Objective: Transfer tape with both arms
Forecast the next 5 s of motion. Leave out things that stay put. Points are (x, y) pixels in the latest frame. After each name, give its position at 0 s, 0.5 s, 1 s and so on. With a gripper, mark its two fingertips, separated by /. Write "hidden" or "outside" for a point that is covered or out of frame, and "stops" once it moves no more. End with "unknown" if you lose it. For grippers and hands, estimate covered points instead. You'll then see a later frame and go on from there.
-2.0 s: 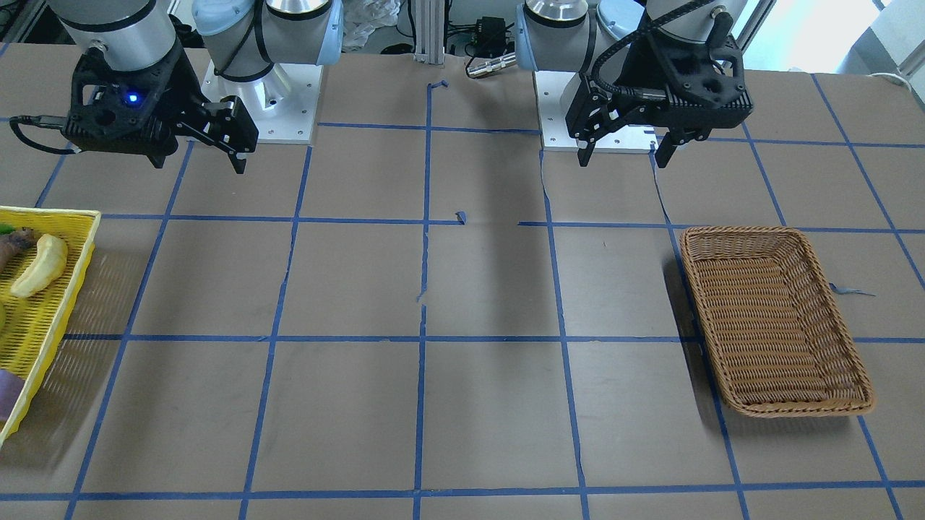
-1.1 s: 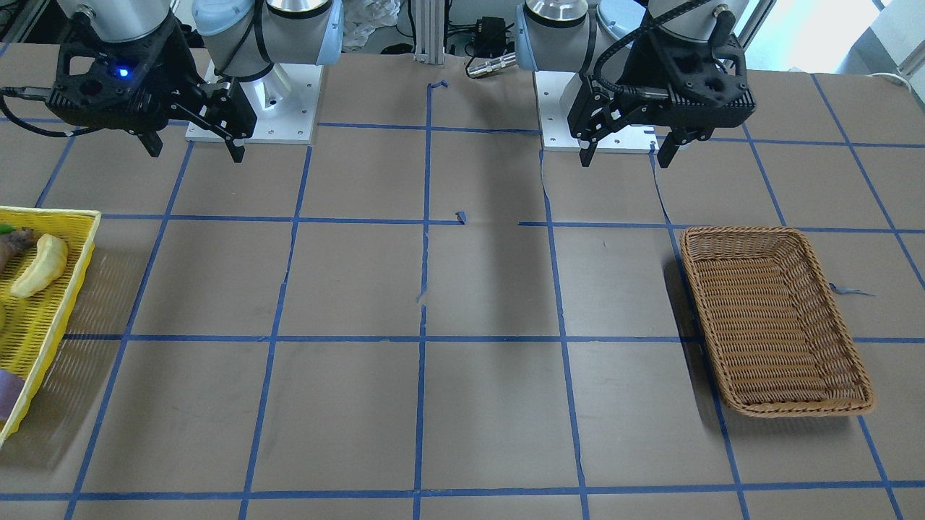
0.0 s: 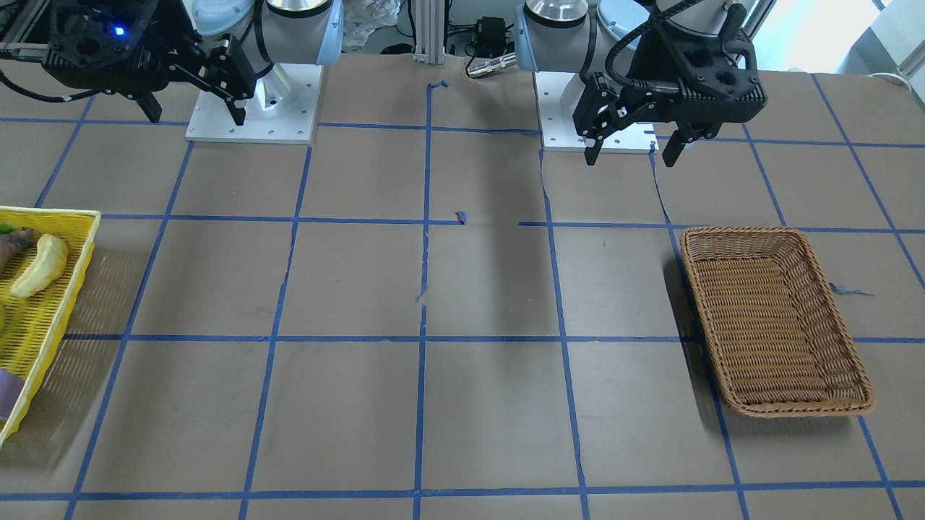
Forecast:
robot's right gripper: (239, 121)/(162, 118) (241, 116)/(164, 112) (238, 118)/(162, 114) (216, 136)/(136, 128) (95, 198)/(14, 192) outside outside (10, 314)/outside outside outside (74, 313)/(57, 312)

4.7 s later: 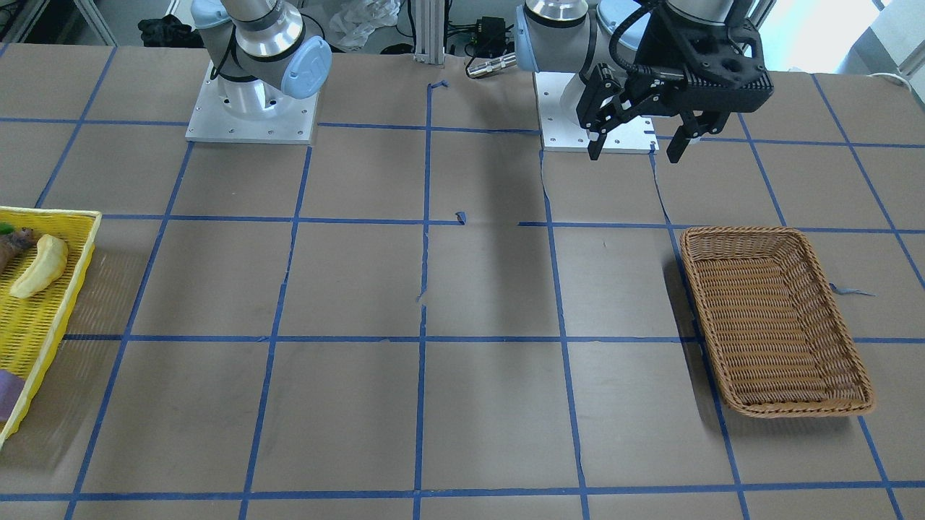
yellow tape roll: hidden hidden hidden (415, 394) (434, 399) (439, 400) (439, 400) (439, 400) (439, 400) (479, 387) (529, 370)
robot's left gripper: (666, 159)/(595, 157) (666, 159)/(594, 156) (665, 171)/(595, 168) (654, 227)/(596, 220) (608, 259)/(563, 251) (561, 276)/(526, 278) (542, 307)/(512, 319) (513, 338)/(480, 355) (482, 362)/(447, 388) (464, 375)/(449, 385) (531, 382)/(519, 385)
robot's right gripper: outside (157, 318)/(141, 318) (373, 358)/(359, 356) (453, 388)/(439, 386) (470, 387)/(447, 384) (411, 356)/(346, 352) (265, 269)/(191, 271) (215, 194)/(137, 199) (213, 187)/(133, 189) (243, 174)/(163, 177) (243, 170)/(163, 172)

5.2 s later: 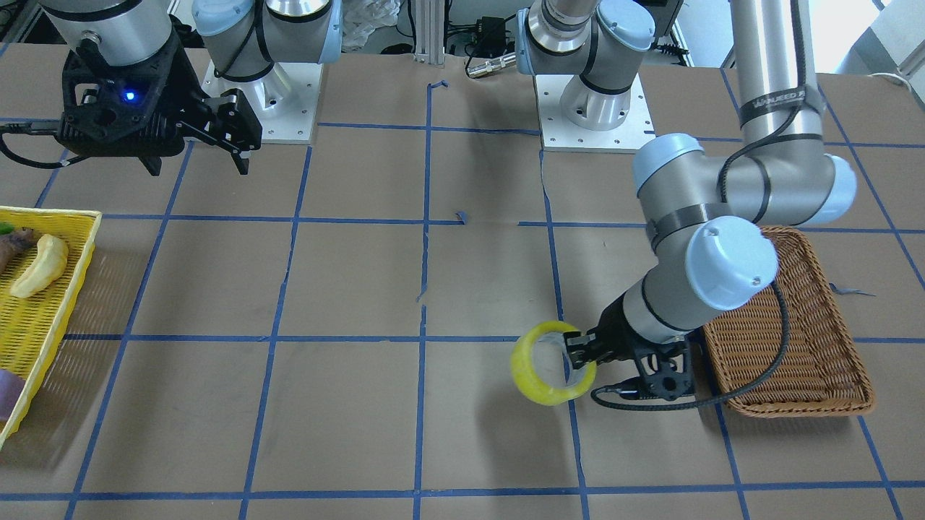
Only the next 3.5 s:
yellow tape roll: (552, 363) (677, 330) (764, 309) (762, 315) stops
robot's left gripper: (585, 363)/(573, 364) (725, 323)/(712, 320) (801, 321)/(789, 319) (808, 323)/(769, 317) (764, 282)/(695, 270) (641, 213)/(564, 209) (614, 196)/(540, 192) (607, 202)/(534, 194)

